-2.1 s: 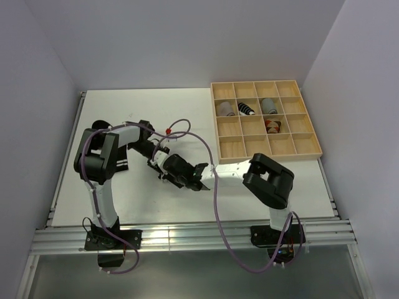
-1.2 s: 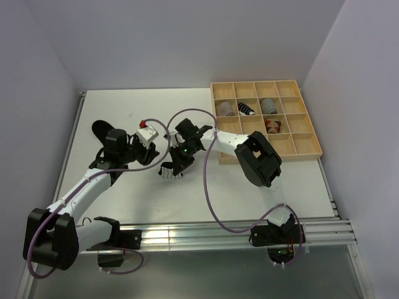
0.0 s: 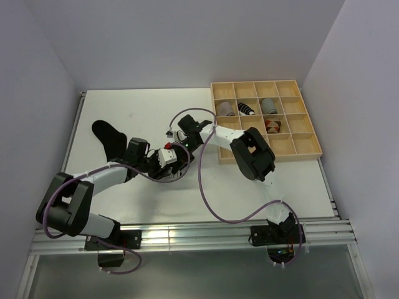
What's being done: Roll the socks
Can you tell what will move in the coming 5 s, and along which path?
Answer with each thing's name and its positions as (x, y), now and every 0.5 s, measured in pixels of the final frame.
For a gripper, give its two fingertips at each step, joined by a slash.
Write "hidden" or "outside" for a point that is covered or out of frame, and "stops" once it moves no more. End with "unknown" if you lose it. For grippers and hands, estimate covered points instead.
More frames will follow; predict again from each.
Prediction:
white sock with thin black stripes: (171, 171) (171, 169) (170, 169) (169, 171) hidden hidden hidden hidden (167, 170) (190, 145) (215, 117)
robot's left gripper: (166, 166)/(169, 174) (170, 170)/(170, 170) (168, 168)/(168, 168) (171, 173)/(171, 173) (170, 178)/(170, 178) (169, 179)/(169, 179) (168, 180)/(168, 180) (168, 174)/(169, 174) (158, 149)/(159, 149) (145, 139)/(145, 139) (145, 139)/(145, 139)
robot's right gripper: (174, 173)/(175, 173) (179, 177)/(186, 176) (188, 172)/(196, 168) (180, 179)/(187, 171) (171, 189)/(176, 178) (173, 189)/(176, 178) (172, 182)/(173, 178) (172, 178)/(173, 176) (172, 174)/(173, 173) (186, 158)/(188, 157) (225, 117)/(227, 117)

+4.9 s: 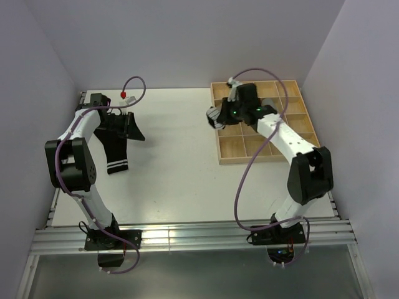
white sock with thin black stripes: (215, 117) hidden hidden (248, 128) (248, 128) (248, 127) (248, 127) (248, 127) (248, 127) hidden hidden
black sock with white cuff stripes: (113, 146) (113, 146) (113, 146) (113, 146) (113, 146) (113, 146) (114, 146) (120, 144) (126, 143) (148, 146) (168, 153)
robot's left gripper: (145, 139)/(145, 139) (145, 135)/(145, 135) (145, 136)/(145, 136) (145, 137)/(145, 137) (143, 139)/(144, 140) (138, 141)/(140, 141) (121, 137)/(129, 138) (109, 148)/(117, 147) (115, 147)/(122, 146) (146, 146)/(152, 148) (168, 159)/(172, 159)
robot's right gripper: (218, 121)/(219, 121) (255, 122)/(257, 122) (259, 130)/(261, 129) (247, 130)/(248, 129) (246, 132)/(248, 132) (244, 132)/(254, 132) (238, 126)/(251, 127) (238, 118)/(251, 120) (236, 123)/(250, 124) (232, 129)/(246, 130) (223, 132)/(237, 131)

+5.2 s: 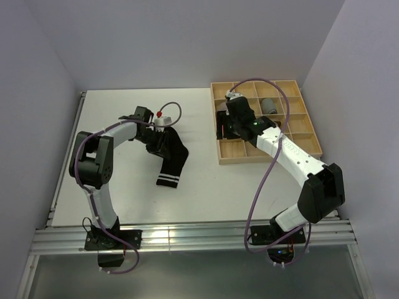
robot's left gripper: (166, 156)/(170, 157) (148, 154)/(154, 164) (162, 167)/(166, 182) (169, 174)/(170, 188) (170, 174)/(171, 185) (174, 174)/(174, 174) (176, 182)/(176, 182) (176, 187)/(176, 187) stops
robot's right gripper: (218, 134)/(232, 132) (219, 134)/(233, 133) (221, 136)/(235, 135) (221, 137)/(236, 137) (222, 140)/(236, 139) (221, 140)/(234, 140) (211, 152)/(223, 148) (191, 181)/(199, 173) (181, 192)/(186, 185) (179, 188)/(184, 182) (176, 184)/(178, 181)

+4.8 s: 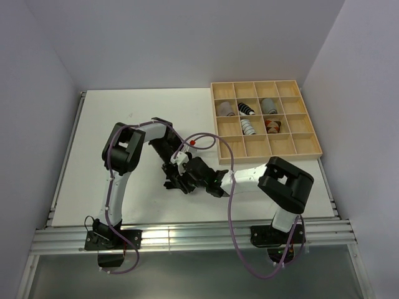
black sock with white cuff stripes: (176, 163) (175, 162) (175, 160) (176, 163) (177, 157) (176, 156) (176, 156) (176, 155) (176, 154) (174, 155) (169, 166)
robot's left gripper: (178, 186)/(178, 186) (176, 185)/(176, 185) (175, 179)/(176, 181) (175, 170)/(176, 171) (166, 160)/(169, 167) (172, 162)/(175, 174) (175, 168)/(177, 187) (175, 170)/(177, 185) (178, 176)/(178, 177) (175, 175)/(175, 176) (170, 189)/(170, 190)
robot's right gripper: (176, 185)/(181, 180) (176, 183)/(176, 183) (176, 180)/(176, 180) (179, 185)/(179, 185) (182, 177)/(182, 177) (182, 180)/(182, 180) (181, 177)/(181, 177) (181, 177)/(181, 177) (183, 176)/(183, 176) (193, 172)/(195, 172) (186, 181)/(189, 179)

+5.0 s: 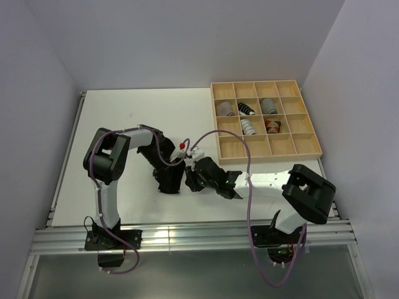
robot's left gripper: (170, 190)/(170, 190) (168, 194)/(168, 195) (168, 195)/(168, 195) (166, 195)/(166, 196) (170, 183)/(171, 185) (155, 147)/(160, 151) (154, 152)/(161, 164) (165, 166)/(169, 184) (168, 174)/(170, 189) (172, 183)/(172, 184) (173, 187)/(173, 187)
robot's right gripper: (185, 182)/(189, 180) (168, 199)/(172, 192) (167, 200)/(170, 192) (167, 196)/(168, 195) (170, 194)/(170, 194) (176, 196)/(176, 195) (172, 186)/(172, 186) (175, 184)/(176, 184) (176, 185)/(176, 185) (176, 185)/(177, 185) (182, 182)/(186, 181)

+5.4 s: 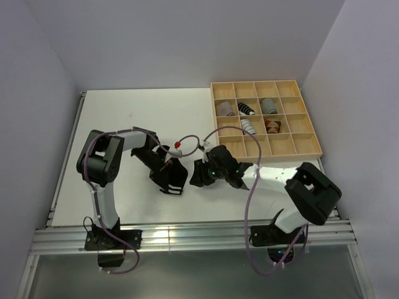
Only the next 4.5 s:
black sock with white cuff stripes: (173, 172) (172, 173) (172, 174) (173, 176) (174, 181) (173, 178) stops
robot's left gripper: (169, 190)/(169, 190) (167, 192)/(167, 192) (166, 193)/(166, 193) (167, 184)/(168, 185) (164, 150)/(165, 151) (154, 140)/(158, 144) (160, 173)/(163, 187) (167, 181)/(168, 196) (171, 186)/(170, 201) (173, 188)/(174, 197)
robot's right gripper: (190, 182)/(195, 180) (170, 196)/(175, 187) (172, 198)/(175, 191) (172, 195)/(172, 194) (176, 202)/(177, 200) (175, 193)/(176, 192) stops

